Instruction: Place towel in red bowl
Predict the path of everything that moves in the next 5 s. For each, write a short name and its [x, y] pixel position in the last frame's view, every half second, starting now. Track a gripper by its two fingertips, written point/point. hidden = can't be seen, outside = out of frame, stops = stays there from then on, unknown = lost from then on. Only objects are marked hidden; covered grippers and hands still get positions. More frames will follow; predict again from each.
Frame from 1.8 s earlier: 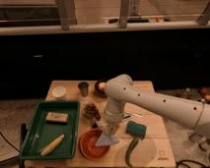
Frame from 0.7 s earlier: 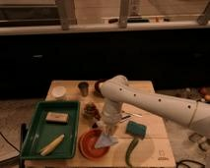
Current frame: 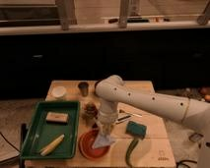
light blue towel: [103, 139] [99, 140] stops
robot's right gripper: [107, 136]/[105, 137] [103, 137]/[101, 137] [100, 138]/[99, 139] [103, 139]/[93, 141] [109, 136]/[86, 143] [109, 136]/[86, 143] [109, 135]/[86, 142] [109, 133]/[85, 140] [108, 131]/[85, 138] stops

